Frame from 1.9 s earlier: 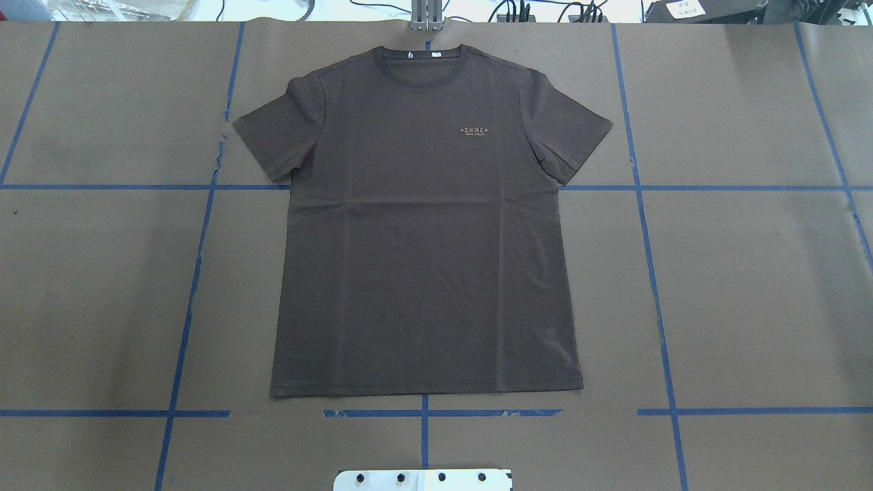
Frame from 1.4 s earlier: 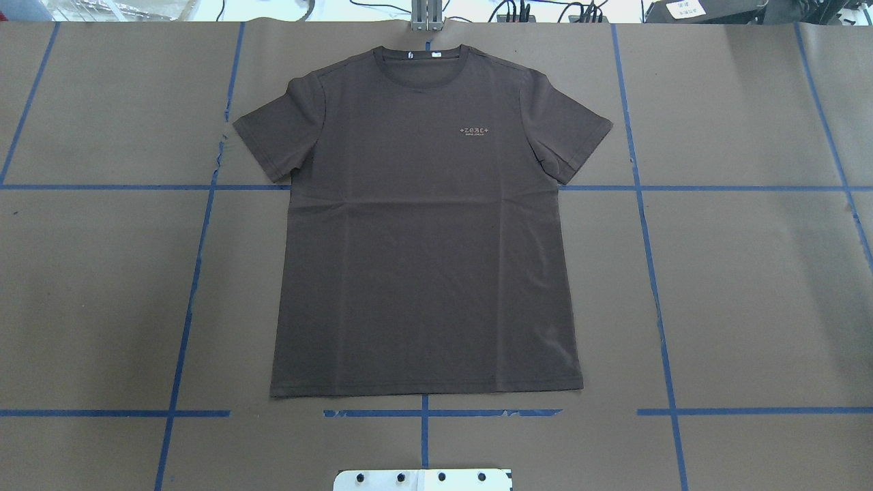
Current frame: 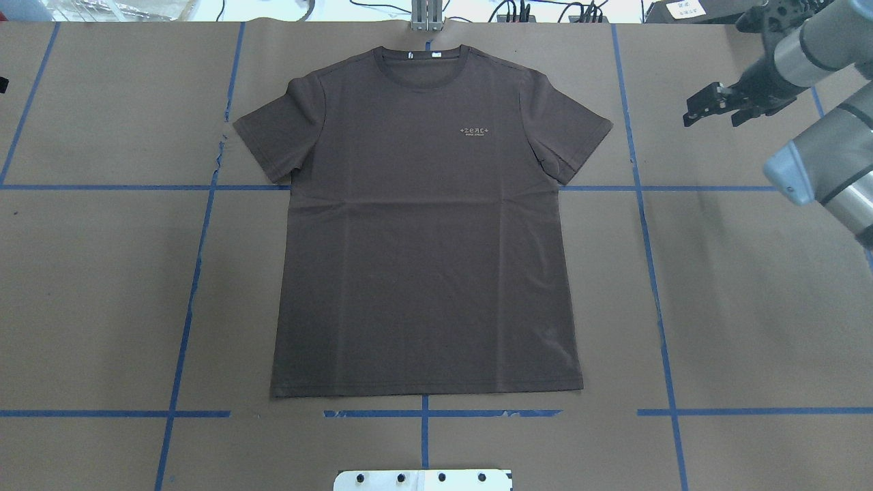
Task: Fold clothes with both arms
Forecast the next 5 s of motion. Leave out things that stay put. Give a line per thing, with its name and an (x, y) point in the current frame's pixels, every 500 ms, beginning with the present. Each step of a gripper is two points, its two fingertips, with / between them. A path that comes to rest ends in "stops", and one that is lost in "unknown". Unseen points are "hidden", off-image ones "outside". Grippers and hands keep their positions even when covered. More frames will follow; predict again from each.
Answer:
robot's left gripper: outside/(3, 87) outside/(11, 76) stops
robot's right gripper: (686, 123)/(730, 122) (612, 119)/(655, 122) (592, 117)/(634, 119) (590, 124)/(628, 125) (592, 127)/(623, 128) (595, 129)/(621, 130) (603, 130)/(611, 130) (596, 121)/(597, 121) (544, 103)/(545, 103) (484, 117)/(485, 117) (470, 128)/(476, 127)

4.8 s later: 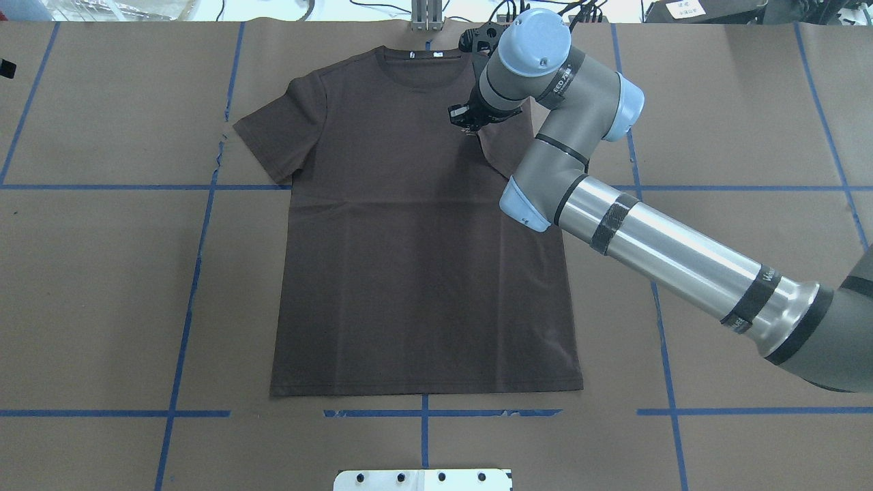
robot's left gripper: outside/(12, 72) outside/(17, 66) (61, 63)/(112, 69) (167, 105)/(213, 103) (215, 124)/(259, 121) (221, 127)/(264, 124) (221, 129)/(262, 125) (227, 127)/(262, 124) (241, 126)/(253, 125) (255, 120)/(256, 119) (303, 89)/(304, 89)
robot's right gripper: (473, 127)/(474, 127) (460, 130)/(486, 127) (479, 128)/(527, 131) (539, 139)/(587, 139) (552, 144)/(602, 142) (552, 140)/(602, 138) stops

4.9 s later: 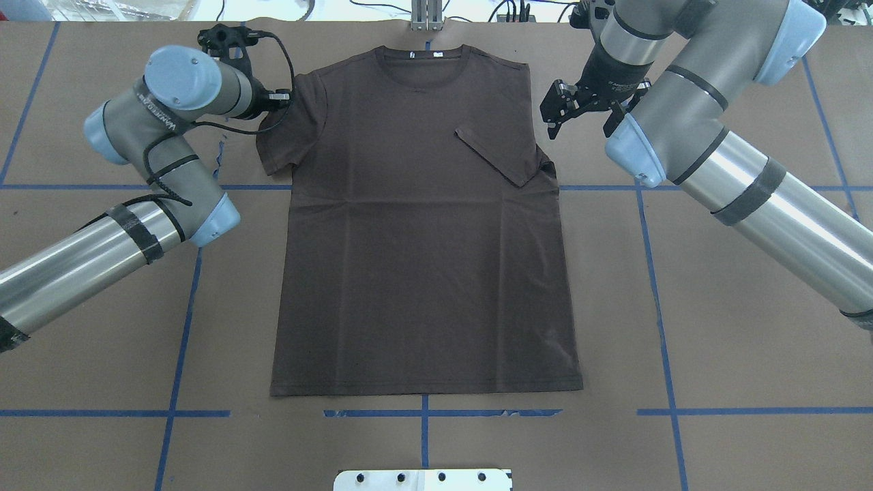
robot's left gripper: (296, 92)/(297, 92) (356, 104)/(358, 104) (374, 121)/(376, 121) (368, 125)/(404, 116) (324, 160)/(371, 152) (284, 171)/(335, 167) (282, 169)/(334, 164) stops
robot's right gripper: (552, 137)/(603, 135) (554, 137)/(605, 135) (555, 138)/(606, 136) (560, 154)/(611, 152) (549, 239)/(600, 243) (551, 322)/(597, 331) (560, 366)/(610, 375) (560, 382)/(610, 389) (561, 384)/(602, 390) (564, 381)/(593, 385) (570, 382)/(574, 382)

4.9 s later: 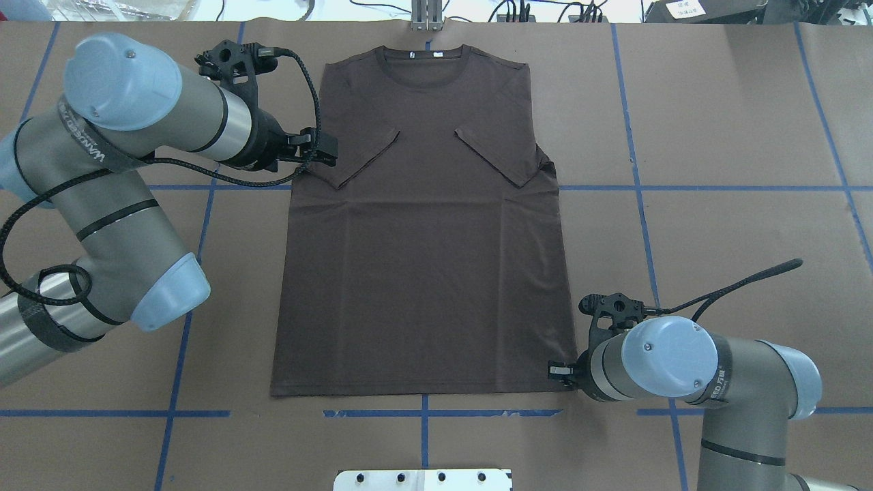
dark brown t-shirt: (426, 226) (426, 226) (426, 226) (426, 226) (426, 226) (426, 226) (426, 226) (423, 227) (419, 231) (417, 247) (418, 273)
robot's left gripper: (279, 165)/(332, 160) (276, 167)/(329, 162) (244, 259)/(296, 242) (267, 378)/(316, 354) (261, 399)/(307, 376) (255, 397)/(300, 376) (256, 397)/(297, 377) (260, 397)/(295, 380) (272, 392)/(285, 386) (279, 389)/(281, 388) (277, 414)/(280, 413)
robot's right gripper: (569, 381)/(576, 382) (568, 379)/(569, 379) (565, 371)/(566, 371) (561, 367)/(563, 367) (560, 365)/(561, 366) (560, 363)/(561, 364) (557, 362)/(559, 362) (550, 360)/(552, 360) (548, 359)/(549, 359) (551, 357)/(552, 358) (572, 377)/(573, 377)

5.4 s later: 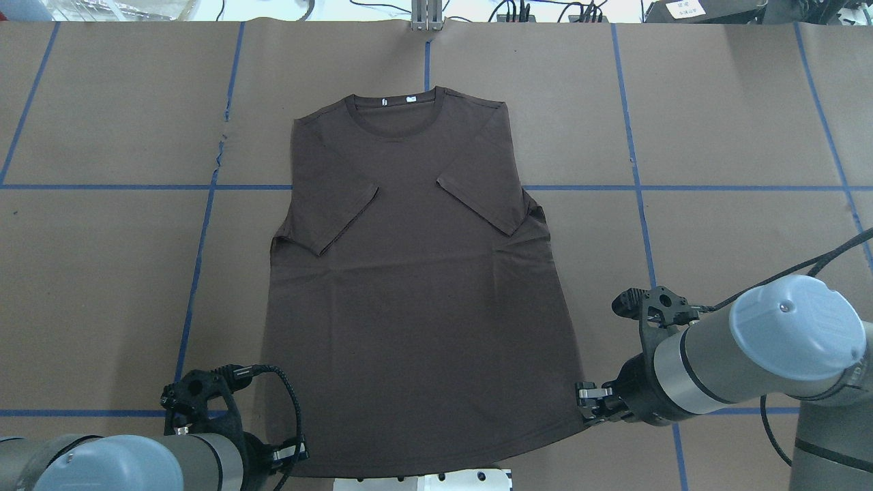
dark brown t-shirt: (419, 292) (416, 275) (413, 248) (407, 213) (405, 200) (408, 193) stops
robot's left gripper: (282, 456)/(285, 455) (273, 454)/(276, 453) (253, 323)/(255, 323) (250, 189)/(252, 189) (255, 150)/(257, 150) (267, 144)/(269, 144) (271, 138)/(272, 138) (280, 132)/(281, 131) (259, 122)/(292, 115) (254, 120)/(303, 109) (259, 118)/(308, 107)
robot's right gripper: (586, 416)/(587, 416) (586, 405)/(587, 405) (584, 270)/(586, 270) (553, 170)/(555, 171) (523, 106)/(524, 107) (522, 89)/(523, 90) (524, 85)/(525, 86) (515, 94)/(516, 94) (503, 95)/(525, 103) (500, 138)/(545, 154) (516, 216)/(561, 228)

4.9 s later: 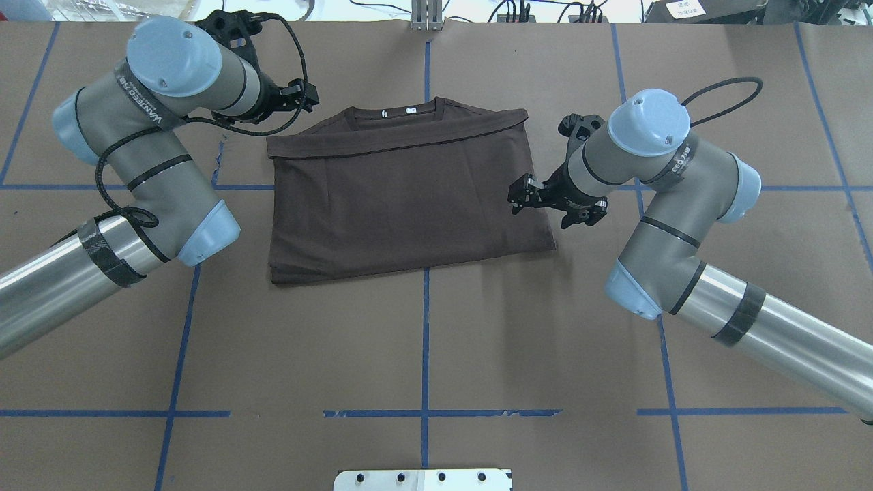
dark brown t-shirt: (411, 192) (411, 192) (411, 192) (411, 192) (439, 222) (479, 265) (519, 308) (531, 325) stops
robot's left gripper: (259, 118)/(308, 107) (261, 117)/(310, 107) (259, 118)/(308, 107) (256, 119)/(305, 109) (257, 120)/(306, 109) (261, 119)/(310, 108) (274, 131)/(322, 118) (322, 243)/(367, 221) (354, 343)/(392, 318) (365, 351)/(394, 332) (377, 343)/(382, 340)
robot's right gripper: (515, 210)/(560, 224) (520, 231)/(561, 242) (532, 226)/(562, 234) (531, 232)/(553, 238) (542, 237)/(543, 237) (605, 326)/(606, 326) (660, 445)/(665, 444) (620, 393)/(659, 392) (608, 321)/(660, 326) (607, 308)/(660, 315) (608, 307)/(660, 313)

